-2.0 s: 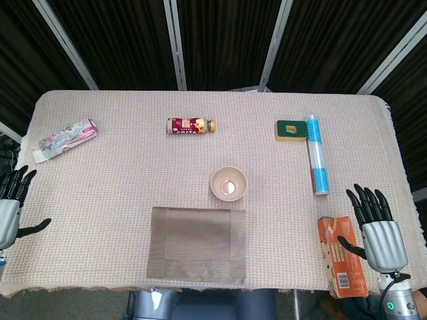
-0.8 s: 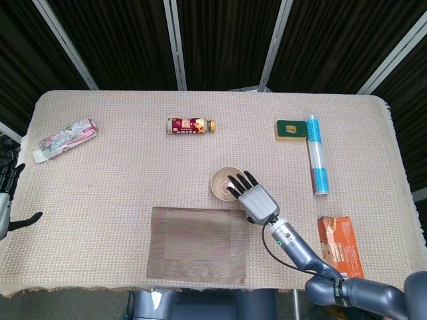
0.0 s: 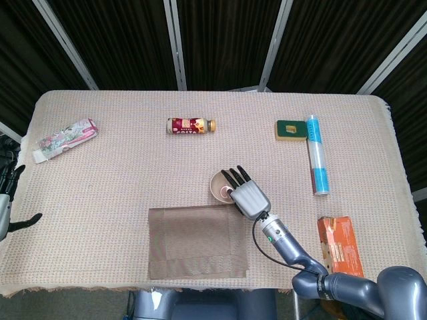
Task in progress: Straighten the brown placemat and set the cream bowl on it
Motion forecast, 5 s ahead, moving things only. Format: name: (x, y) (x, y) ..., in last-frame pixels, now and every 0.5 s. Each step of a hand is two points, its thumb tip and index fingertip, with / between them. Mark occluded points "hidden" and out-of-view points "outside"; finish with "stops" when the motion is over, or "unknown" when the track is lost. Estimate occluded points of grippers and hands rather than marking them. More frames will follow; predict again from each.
cream bowl: (228, 187) (270, 165) (314, 173) (306, 181) (304, 185) stops
left robot hand: (41, 215)/(25, 166) (43, 217)/(27, 167) (49, 218)/(34, 169) (47, 218)/(33, 169) (53, 222)/(41, 173) (101, 251)/(112, 214) (134, 273)/(143, 259) (145, 277)/(153, 266) (150, 277)/(158, 268) (157, 275)/(161, 269) (159, 273)/(159, 271)
right robot hand: (236, 204)/(229, 193) (274, 185)/(272, 172) (316, 192)/(315, 180) (310, 200)/(309, 190) (315, 213)/(307, 171) (340, 234)/(346, 187) (343, 243)/(350, 195) (341, 241)/(348, 194) (342, 241)/(350, 194) stops

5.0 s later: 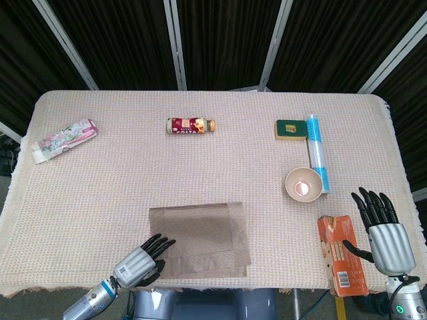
brown placemat: (199, 240) (199, 239) (195, 230) (173, 193) (175, 195) (175, 195) (175, 195) (175, 195) (175, 195) (175, 195) (178, 199)
left robot hand: (159, 273)/(159, 271) (166, 250)/(167, 247) (161, 175)/(161, 171) (109, 155)/(105, 141) (73, 174)/(57, 128) (50, 199)/(28, 152) (49, 200)/(29, 154) (49, 201)/(29, 155) (50, 202)/(30, 155) stops
right robot hand: (344, 241)/(352, 193) (344, 240)/(352, 193) (348, 234)/(358, 187) (348, 233)/(356, 186) (315, 237)/(304, 194) (258, 245)/(231, 216) (239, 251)/(211, 227) (231, 249)/(205, 226) (227, 246)/(203, 223) (224, 243)/(204, 225) (225, 244)/(212, 232)

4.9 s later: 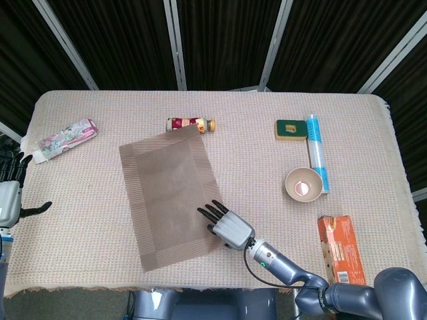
brown placemat: (176, 197) (184, 207) (206, 210) (223, 197) (225, 190) stops
left robot hand: (51, 203)/(31, 156) (52, 204)/(33, 157) (52, 206)/(34, 159) (52, 208)/(33, 161) (53, 209)/(37, 163) (83, 213)/(79, 167) (133, 219)/(143, 192) (149, 219)/(160, 195) (158, 217)/(167, 198) (162, 212)/(167, 203) (164, 210)/(167, 207)
right robot hand: (223, 243)/(210, 230) (231, 247)/(221, 238) (257, 232)/(249, 224) (272, 197)/(262, 185) (284, 175)/(256, 141) (315, 197)/(312, 152) (328, 231)/(336, 185) (330, 233)/(339, 188) (331, 233)/(342, 188) stops

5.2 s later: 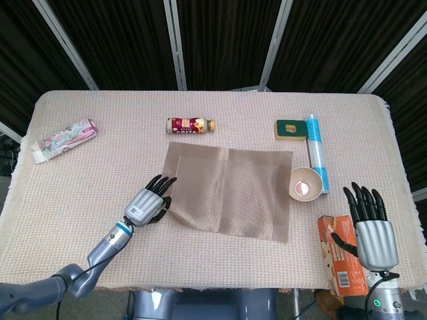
cream bowl: (304, 185) (304, 185) (304, 185) (304, 185) (304, 185) (304, 185) (304, 185) (304, 185) (306, 183) (289, 180) (241, 192)
brown placemat: (223, 191) (211, 204) (199, 214) (189, 219) (185, 219) stops
left robot hand: (165, 211)/(167, 207) (156, 236)/(158, 233) (143, 252)/(146, 249) (128, 256)/(135, 248) (112, 255)/(127, 229) (91, 231)/(98, 185) (69, 204)/(59, 156) (59, 196)/(44, 147) (58, 195)/(42, 146) (58, 195)/(41, 146) (55, 195)/(37, 146)
right robot hand: (332, 233)/(344, 188) (331, 235)/(344, 189) (330, 236)/(342, 191) (328, 237)/(341, 192) (327, 237)/(339, 191) (324, 232)/(330, 185) (311, 214)/(309, 178) (309, 210)/(305, 183) (306, 206)/(305, 189) (285, 200)/(286, 191) (242, 211)/(239, 202)

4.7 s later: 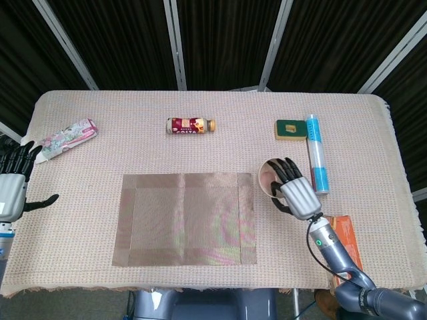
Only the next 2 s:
cream bowl: (278, 178) (217, 202) (181, 217) stops
left robot hand: (58, 195)/(41, 147) (53, 194)/(35, 145) (51, 194)/(32, 145) (53, 198)/(35, 149) (55, 202)/(37, 153)
right robot hand: (273, 199)/(274, 190) (222, 219)/(216, 210) (193, 230)/(177, 217) (214, 223)/(187, 198) (241, 215)/(213, 181)

